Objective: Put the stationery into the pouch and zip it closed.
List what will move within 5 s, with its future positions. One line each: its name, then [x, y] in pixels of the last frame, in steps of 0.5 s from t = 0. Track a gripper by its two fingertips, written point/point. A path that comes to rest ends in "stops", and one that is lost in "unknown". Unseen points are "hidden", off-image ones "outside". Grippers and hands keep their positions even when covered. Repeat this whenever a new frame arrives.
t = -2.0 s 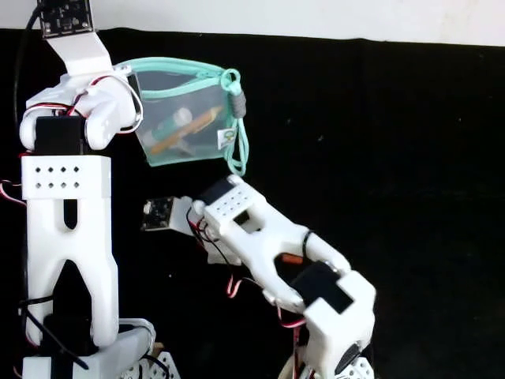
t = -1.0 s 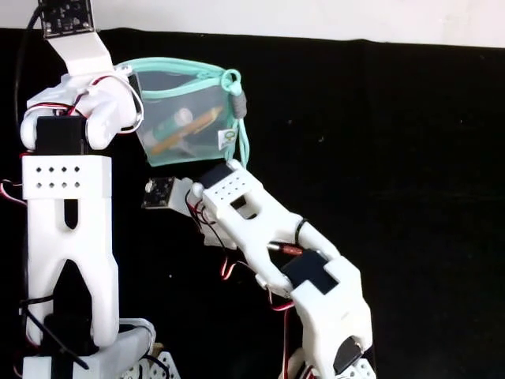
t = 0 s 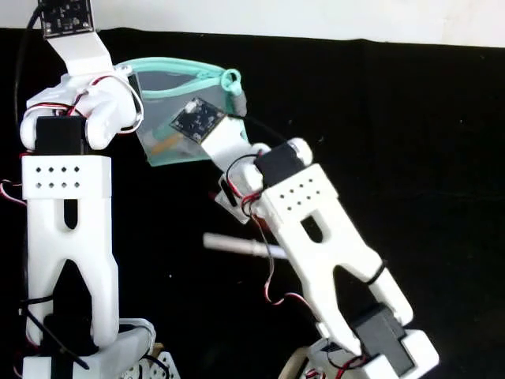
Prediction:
red and black marker: [240, 212] [205, 253] [194, 262] [194, 262] [194, 262] [197, 257] [212, 233] [227, 209] [228, 168] [218, 157] [226, 229]
white pen: [256, 249] [259, 226] stops
right gripper: [238, 215]/[248, 205] [237, 191]/[247, 182] [230, 231]/[243, 216] [213, 245]/[230, 229] [197, 259]/[218, 242] [190, 262]/[211, 245] [206, 236]/[223, 224] [222, 210]/[234, 203] [224, 169]/[233, 165] [206, 109]/[216, 105] [194, 56]/[205, 52]

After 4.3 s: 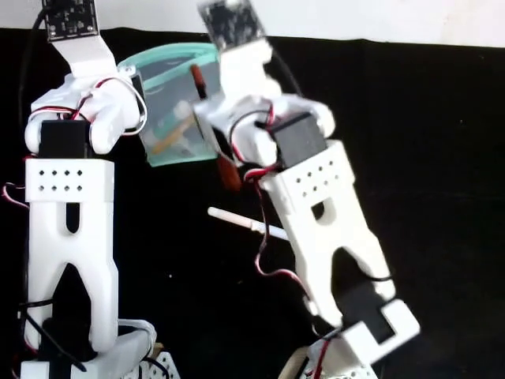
red and black marker: [215, 128] [223, 200] [218, 236] [213, 241] [213, 241] [213, 241] [213, 241] [215, 244] [218, 248] [221, 253] [227, 218]
right gripper: [211, 130]/[220, 126] [199, 77]/[209, 73] [200, 93]/[211, 88] [206, 165]/[219, 157] [214, 217]/[231, 205] [209, 236]/[231, 220] [203, 243]/[223, 226] [204, 246]/[222, 232] [208, 248]/[222, 237] [212, 250]/[222, 242] [221, 217]/[230, 212]

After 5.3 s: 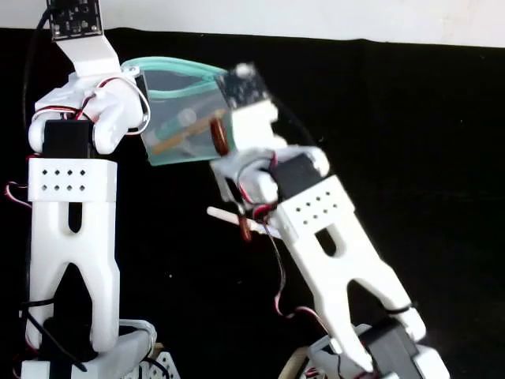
red and black marker: [232, 180] [204, 99] [187, 39] [170, 21] [163, 34] [164, 58] [177, 94] [189, 125] stops
right gripper: [228, 183]/[238, 180] [200, 101]/[210, 98] [176, 33]/[190, 28] [157, 8]/[173, 4] [151, 24]/[166, 20] [155, 58]/[168, 53] [156, 57]/[182, 51] [168, 57]/[197, 51] [186, 74]/[213, 65] [199, 109]/[223, 99] [223, 200]/[241, 186]

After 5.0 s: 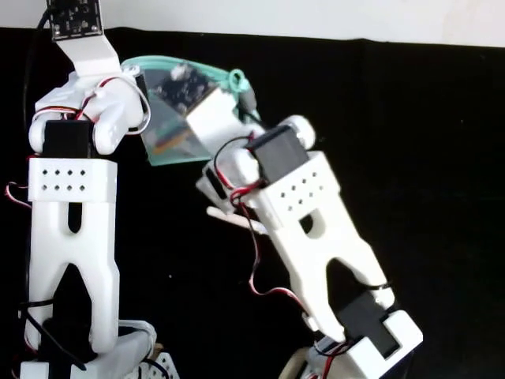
white pen: [259, 226] [259, 226] [259, 226] [259, 226] [258, 226] [256, 229] [260, 227] [264, 215] [262, 165] [246, 95] [229, 30]
right gripper: [223, 200]/[241, 186] [232, 229]/[250, 211] [235, 233]/[252, 215] [237, 231]/[252, 213] [239, 229]/[252, 213] [240, 227]/[248, 218] [247, 223]/[254, 216] [254, 209]/[263, 203] [254, 154]/[264, 151] [237, 73]/[252, 70] [216, 4]/[235, 1]

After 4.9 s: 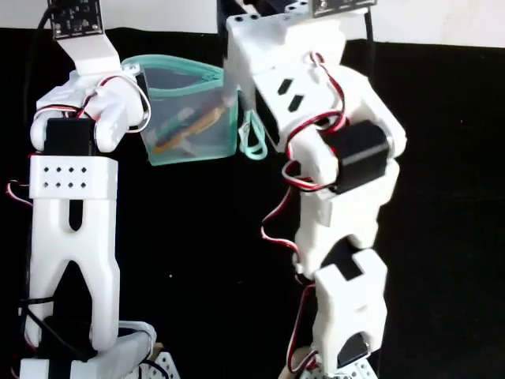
white pen: [235, 33] [202, 16] [173, 20] [172, 62] [181, 80] [182, 118] stops
right gripper: [226, 5]/[245, 1] [176, 0]/[196, 0] [154, 1]/[171, 0] [156, 36]/[173, 34] [174, 54]/[189, 52] [185, 40]/[210, 38] [212, 53]/[236, 49] [227, 83]/[249, 76] [232, 126]/[254, 114] [239, 162]/[260, 147] [247, 187]/[267, 172]

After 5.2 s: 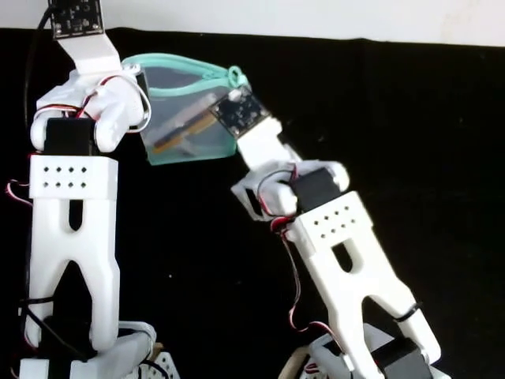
mesh pouch with mint zipper: [186, 110] [186, 110] [186, 110] [186, 110] [186, 110] [187, 109] [187, 109] [188, 109] [195, 109] [212, 108] [229, 106]
red and black marker: [189, 125] [189, 125] [189, 125] [189, 125] [189, 125] [189, 125] [189, 125] [189, 125] [196, 124] [212, 123] [229, 121]
white pen: [182, 118] [182, 118] [182, 118] [182, 118] [182, 118] [182, 118] [182, 118] [182, 118] [189, 117] [205, 116] [221, 115]
left gripper: [136, 92]/[143, 88] [136, 92]/[143, 88] [136, 92]/[143, 88] [136, 92]/[143, 88] [136, 92]/[143, 88] [136, 92]/[143, 88] [136, 92]/[143, 88] [136, 92]/[143, 88] [142, 90]/[149, 87] [159, 87]/[166, 85] [176, 84]/[183, 82]
right gripper: [250, 197]/[270, 182] [246, 185]/[268, 171] [246, 151]/[271, 141] [244, 140]/[267, 132] [247, 126]/[266, 120] [252, 122]/[266, 117] [262, 136]/[271, 132] [271, 159]/[280, 155] [276, 144]/[287, 141] [273, 79]/[286, 77] [269, 13]/[285, 13]

